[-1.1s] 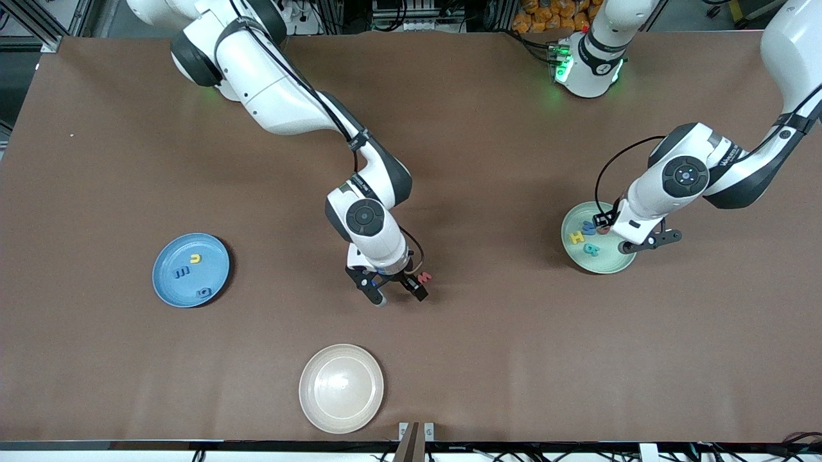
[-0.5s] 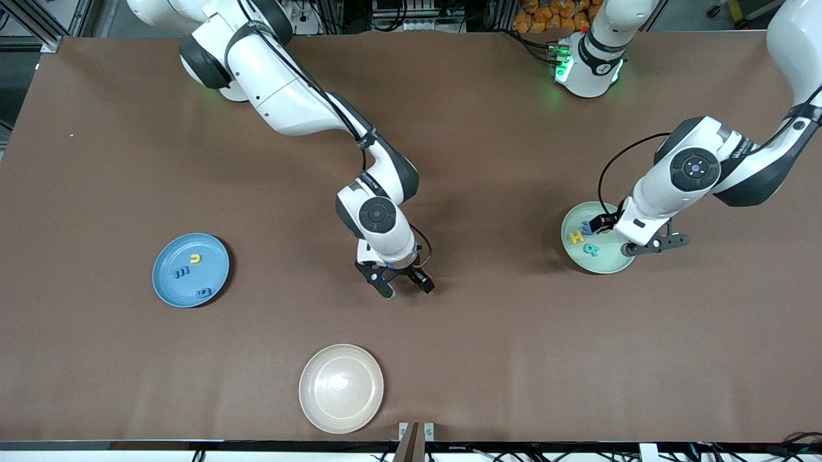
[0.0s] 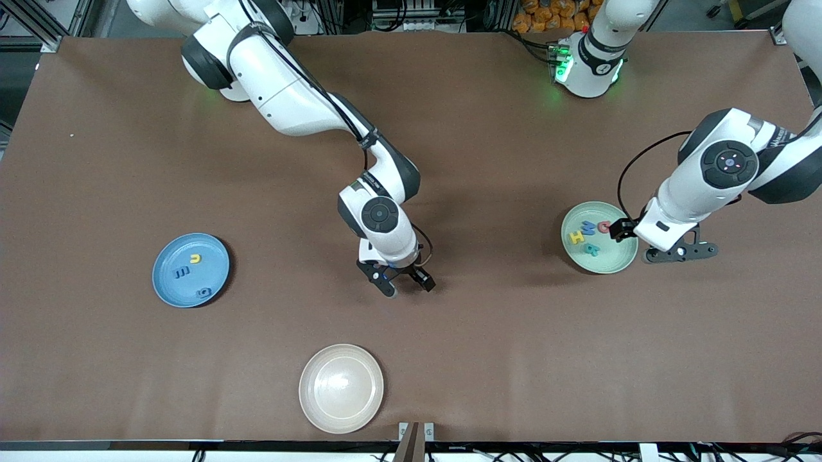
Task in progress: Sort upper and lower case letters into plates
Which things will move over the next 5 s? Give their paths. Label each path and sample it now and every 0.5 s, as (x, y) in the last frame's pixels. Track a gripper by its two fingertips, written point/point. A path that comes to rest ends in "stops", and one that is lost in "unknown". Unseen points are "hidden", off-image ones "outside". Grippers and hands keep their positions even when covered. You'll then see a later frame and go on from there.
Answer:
small red letter: hidden (425, 277) (425, 277) (425, 277) hidden hidden hidden hidden hidden hidden (202, 269)
robot's left gripper: (619, 239)/(659, 235) (615, 244)/(657, 242) (636, 240)/(684, 237) (697, 209)/(750, 206) (714, 191)/(770, 188) (707, 191)/(763, 188) (716, 186)/(772, 183) (705, 174)/(760, 172) (701, 173)/(755, 172) stops
robot's right gripper: (404, 264)/(426, 285) (406, 261)/(428, 282) (409, 261)/(431, 282) (415, 267)/(430, 281) (420, 274)/(427, 281) (406, 276)/(414, 284) (347, 272)/(357, 278) (274, 269)/(285, 273) (213, 263)/(225, 266) (184, 260)/(196, 262) (174, 259)/(209, 265)

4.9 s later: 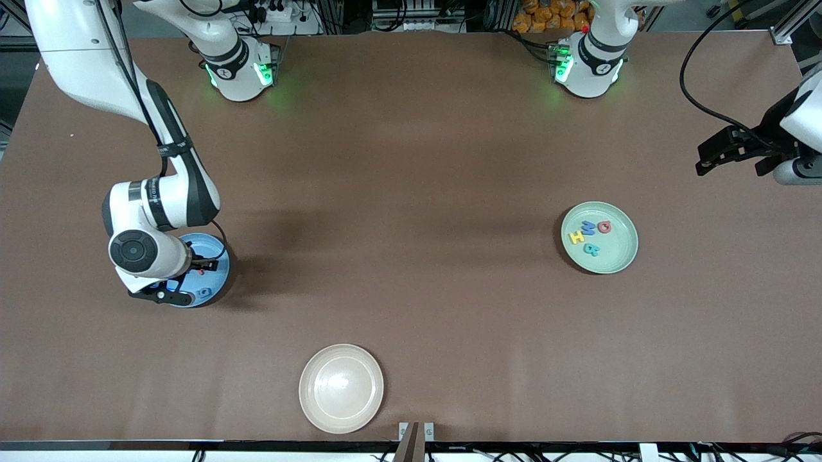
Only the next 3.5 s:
robot's right gripper: (176, 259)/(207, 264) (174, 261)/(211, 267) (156, 255)/(194, 256) (153, 224)/(193, 224) (96, 189)/(144, 190) (62, 154)/(115, 153) stops

